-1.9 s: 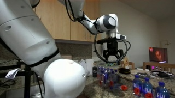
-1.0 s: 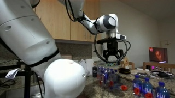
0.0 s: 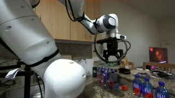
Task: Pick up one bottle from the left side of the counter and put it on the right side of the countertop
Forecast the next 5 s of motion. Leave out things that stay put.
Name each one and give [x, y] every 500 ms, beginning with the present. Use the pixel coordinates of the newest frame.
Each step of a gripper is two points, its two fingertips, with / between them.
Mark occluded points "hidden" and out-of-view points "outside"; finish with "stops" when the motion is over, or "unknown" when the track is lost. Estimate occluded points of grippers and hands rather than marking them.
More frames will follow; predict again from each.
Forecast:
gripper: [118, 65]/[108, 64] [118, 65]/[107, 63] [118, 64]/[107, 63] [114, 56]/[105, 56] [109, 56]/[102, 56] [109, 57]/[102, 57] [107, 60]/[101, 60] [104, 67]/[99, 66] [104, 71]/[101, 69] [102, 72]/[100, 70] [103, 74]/[102, 73]

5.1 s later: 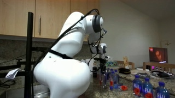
Fiji water bottle with blue cap: [103, 79] [103, 79] [102, 77] [105, 69] [116, 63] [119, 63] [128, 64] [153, 65] [172, 69] [174, 78] hidden
gripper: [103, 74]/[102, 73] [103, 74]/[102, 73] [102, 72]/[101, 71] [105, 62]/[103, 62] [118, 55]/[114, 55] [119, 55]/[116, 55] [127, 56]/[124, 56] [155, 54]/[149, 55] outside/[171, 57] outside/[173, 70] outside

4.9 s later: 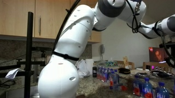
Fiji water bottle with blue cap: hidden [174, 86] [173, 87] [171, 88] [170, 89] [170, 88] [170, 89] [171, 90] [171, 93] [170, 95] [170, 96]
Fiji water bottle with blue cap: [162, 95] [162, 95] [161, 94] [159, 93] [157, 92] stops
gripper: outside outside outside/[172, 82] outside/[170, 83] [173, 81]/[166, 79] [173, 80]/[166, 79] [173, 82]/[167, 81] [174, 83]/[167, 81] [174, 87]/[168, 85] outside/[168, 85] outside/[165, 79]

